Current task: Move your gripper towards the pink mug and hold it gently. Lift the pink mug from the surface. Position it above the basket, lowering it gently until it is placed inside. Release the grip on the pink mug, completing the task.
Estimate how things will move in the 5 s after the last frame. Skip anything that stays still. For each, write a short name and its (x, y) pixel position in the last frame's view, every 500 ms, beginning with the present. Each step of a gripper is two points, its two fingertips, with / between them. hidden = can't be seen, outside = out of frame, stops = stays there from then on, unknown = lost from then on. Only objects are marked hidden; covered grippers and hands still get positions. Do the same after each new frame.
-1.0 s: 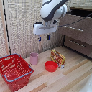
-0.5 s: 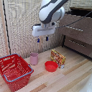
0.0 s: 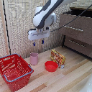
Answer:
pink mug: (34, 59) (34, 59) (34, 59) (34, 59) (34, 59) (33, 58) (32, 54) (28, 49) (25, 44) (21, 39) (14, 47)
gripper: (42, 44)/(35, 45) (42, 48)/(35, 50) (42, 52)/(35, 54) (41, 57)/(34, 58) (40, 58)/(35, 59) (38, 56)/(37, 57) (36, 52)/(36, 52) (36, 44)/(36, 44) (34, 38)/(33, 38) (26, 37)/(25, 37) (16, 43)/(16, 43)

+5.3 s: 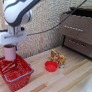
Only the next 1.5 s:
pink mug: (10, 53) (12, 64) (13, 73) (13, 72)
gripper: (14, 49)/(14, 50) (14, 60)/(14, 60) (16, 65)/(14, 66) (19, 60)/(11, 63)

